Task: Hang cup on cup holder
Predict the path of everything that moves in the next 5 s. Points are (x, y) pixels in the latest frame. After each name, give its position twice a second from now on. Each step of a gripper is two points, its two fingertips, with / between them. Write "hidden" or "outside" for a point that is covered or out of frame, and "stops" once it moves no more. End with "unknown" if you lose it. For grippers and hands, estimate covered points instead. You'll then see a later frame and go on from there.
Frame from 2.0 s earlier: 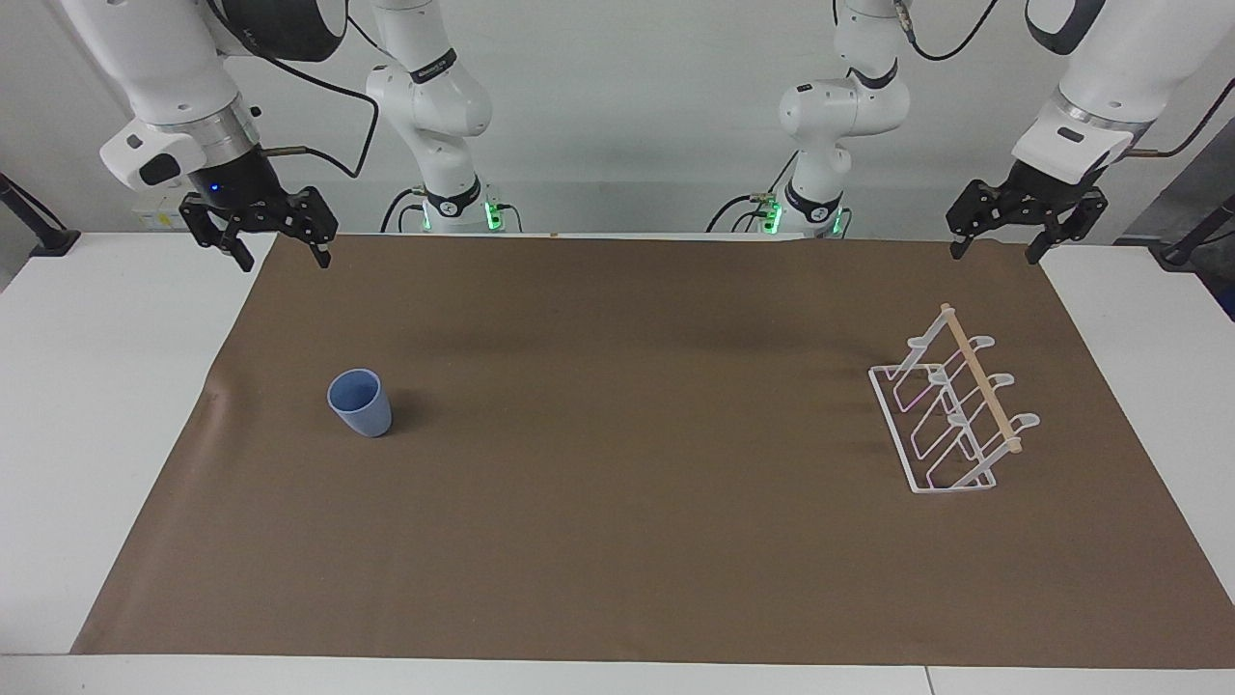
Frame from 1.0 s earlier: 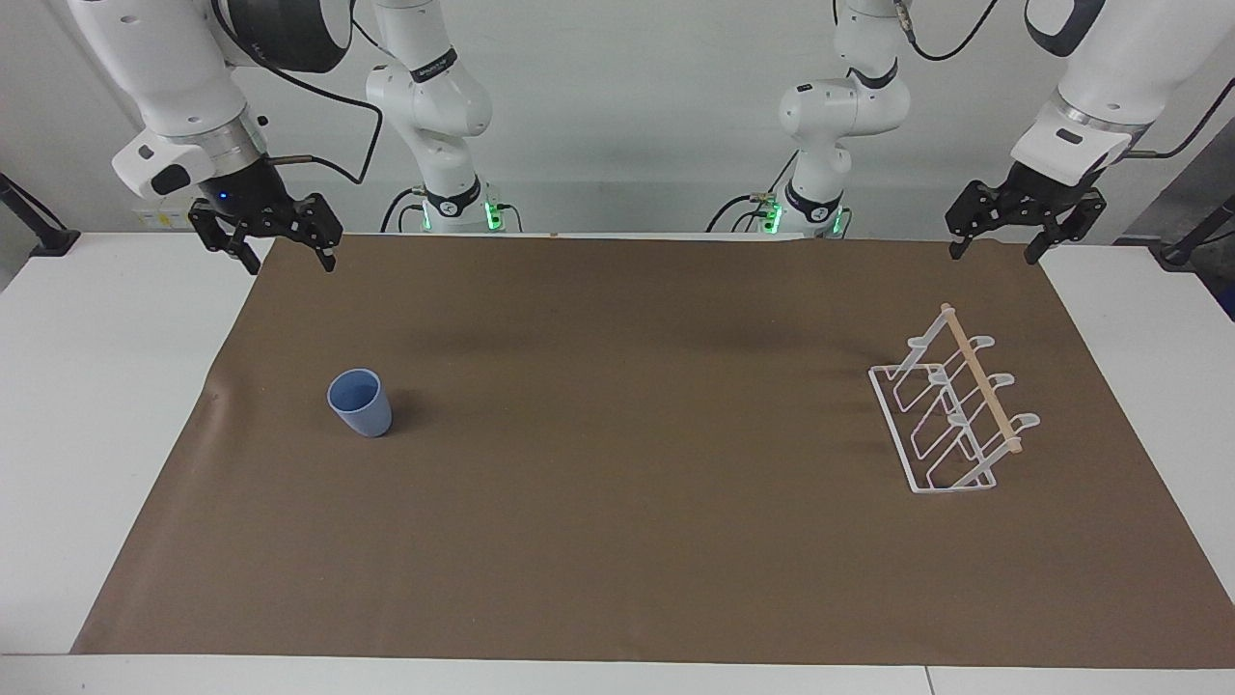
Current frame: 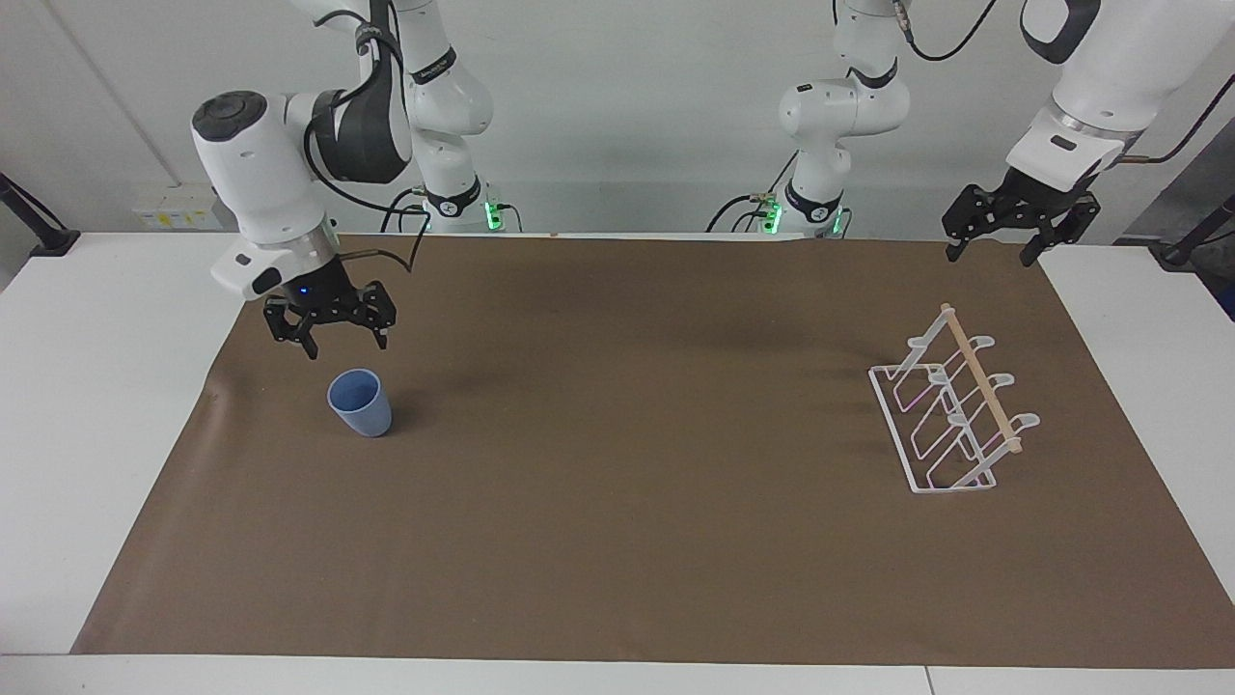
blue cup: (361, 402) (361, 402) (361, 402) (358, 401) (353, 399) (348, 392) (319, 342) (331, 309) (409, 292) (453, 285) (581, 261)
robot's left gripper: (956, 256)/(1025, 259) (953, 256)/(1022, 259) (952, 257)/(1020, 260) (947, 260)/(1015, 263) (946, 259)/(1014, 262) (947, 256)/(1015, 259) (936, 256)/(1001, 259) (900, 258)/(950, 249) (870, 263)/(890, 240) (838, 258)/(830, 228) (755, 251)/(743, 217)
robot's right gripper: (333, 386)/(393, 377) (359, 394)/(414, 384) (367, 397)/(418, 387) (369, 395)/(385, 393) (376, 394)/(379, 394) (370, 384)/(373, 384) (345, 332)/(349, 332) (347, 289)/(351, 289) (435, 276)/(438, 274) (512, 256)/(514, 253) (601, 240)/(603, 237)

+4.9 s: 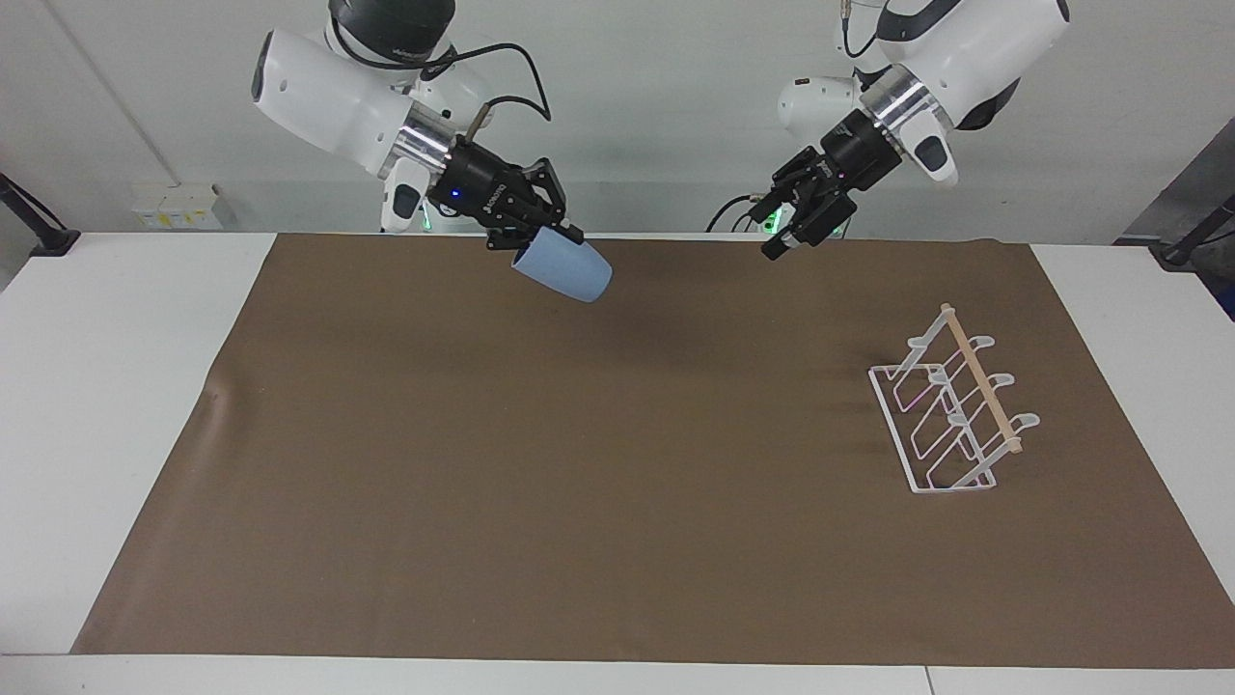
blue cup: (563, 265) (647, 249) (666, 244) (685, 236) (687, 236) (687, 236) (686, 236) (681, 239) (683, 240) (698, 247) (737, 263)
robot's left gripper: (773, 256)/(760, 221) (714, 245)/(707, 211) (734, 259)/(719, 226) (737, 257)/(728, 235) (737, 265)/(729, 243) (722, 271)/(715, 249) (705, 265)/(701, 243) (701, 267)/(698, 249) (704, 269)/(700, 251) (719, 278)/(713, 258) (771, 298)/(765, 278)
robot's right gripper: (578, 243)/(580, 240) (667, 227)/(669, 225) (702, 213)/(704, 210) (702, 211)/(704, 209) (701, 212)/(703, 209) (701, 213)/(703, 210) (700, 214)/(702, 211) (696, 216)/(698, 214) (694, 219)/(700, 211) (672, 232)/(706, 190) (625, 268)/(676, 220)

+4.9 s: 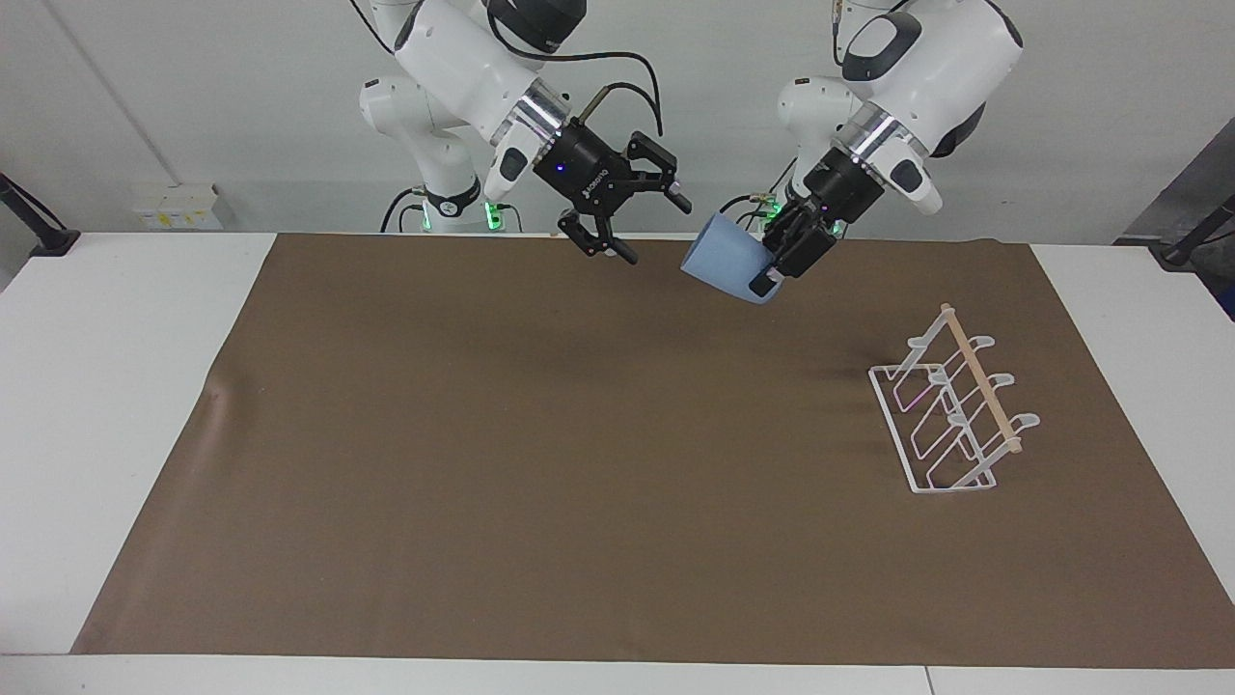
blue cup: (731, 261) (759, 274) (886, 315) (937, 327) (999, 366) (1002, 394) (980, 396) (984, 396) (990, 405) stops
robot's left gripper: (754, 291)/(747, 271) (829, 321)/(831, 301) (926, 339)/(942, 316) (1014, 368)/(1045, 338) (1040, 412)/(1073, 380) (1003, 426)/(1032, 395) (992, 416)/(1020, 387) (997, 416)/(1026, 387) (1015, 417)/(1045, 387) (1011, 432)/(1037, 403) (996, 435)/(1023, 408)
robot's right gripper: (638, 259)/(687, 212) (556, 279)/(613, 239) (435, 285)/(497, 258) (346, 284)/(417, 279) (326, 290)/(394, 289) (339, 292)/(406, 286) stops

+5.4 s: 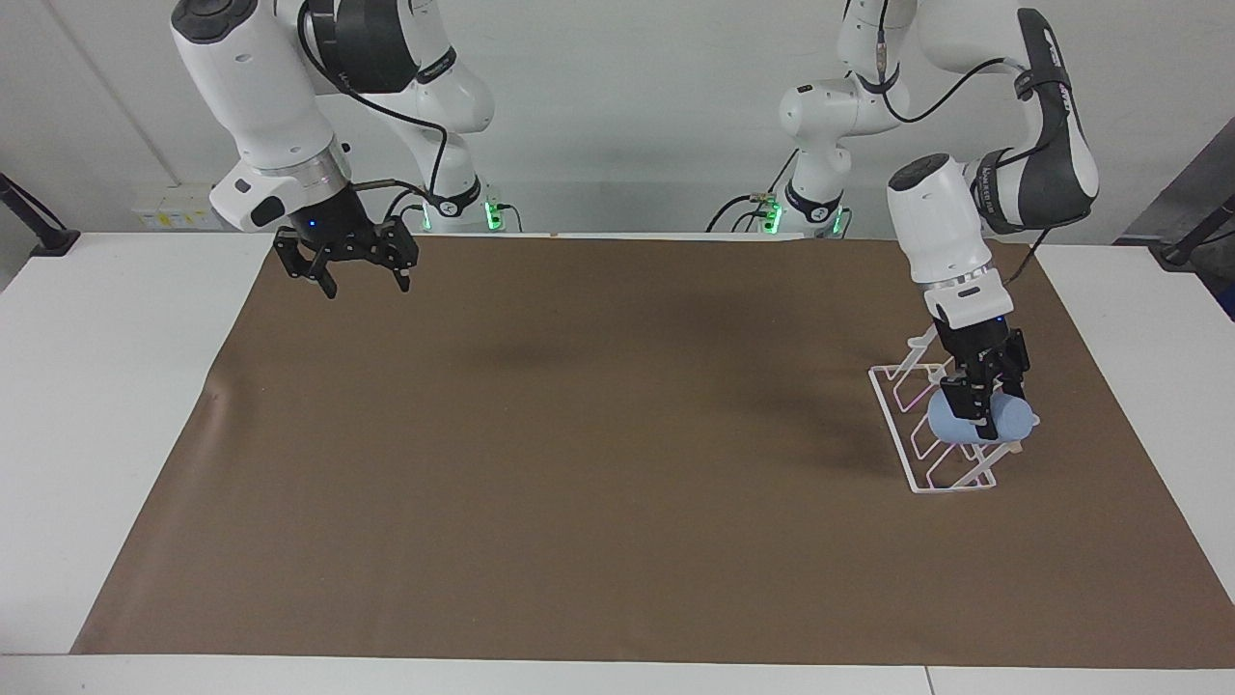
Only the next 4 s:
blue cup: (980, 415) (936, 436) stops
robot's left gripper: (989, 436)/(1021, 403) (982, 436)/(1015, 402) (958, 432)/(984, 399) (946, 405)/(967, 370) (969, 351)/(1000, 314) (978, 303)/(1032, 276) (955, 261)/(1026, 255) (943, 259)/(1012, 259) (940, 261)/(1009, 260)

